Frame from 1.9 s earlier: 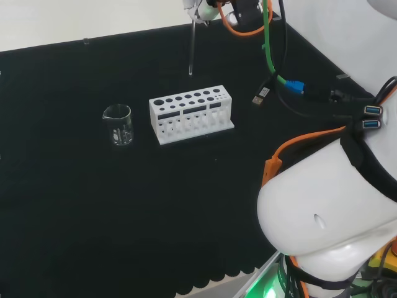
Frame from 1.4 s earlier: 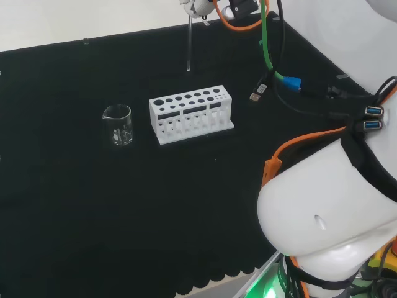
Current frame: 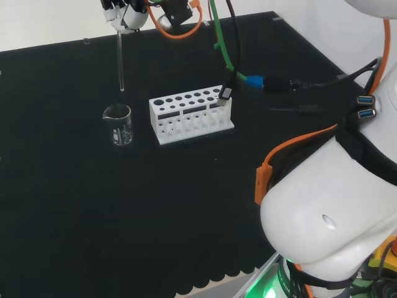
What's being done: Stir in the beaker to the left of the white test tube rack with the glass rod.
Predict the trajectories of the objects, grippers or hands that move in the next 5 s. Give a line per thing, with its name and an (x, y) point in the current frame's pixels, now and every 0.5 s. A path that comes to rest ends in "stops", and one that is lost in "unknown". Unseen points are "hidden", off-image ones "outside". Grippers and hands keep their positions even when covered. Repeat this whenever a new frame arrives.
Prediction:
glass rod: (120, 54) (117, 60) (115, 63) (114, 65) (116, 67) (119, 75) (120, 84) (121, 90) (120, 92) stops
robot's hand: (124, 19) (121, 24) (119, 29) (117, 31) (119, 34) (123, 42) (123, 54) (125, 61) (124, 63) (117, 64) (126, 62)

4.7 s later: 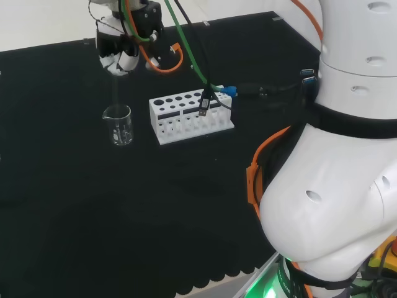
glass rod: (115, 92) (120, 93) (125, 93) (124, 93) (123, 94) (122, 94) (121, 101) (119, 102) (118, 102) (117, 102) (114, 104)
robot's hand: (118, 63) (130, 62) (130, 64) (121, 67) (114, 67) (125, 65) (128, 75) (120, 75) (122, 69) (125, 72) (115, 76)

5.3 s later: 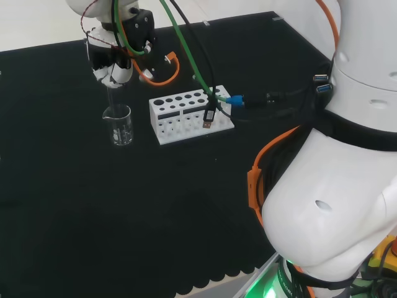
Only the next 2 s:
glass rod: (111, 103) (109, 99) (123, 92) (126, 92) (128, 91)
robot's hand: (113, 75) (110, 70) (128, 63) (137, 63) (131, 62)

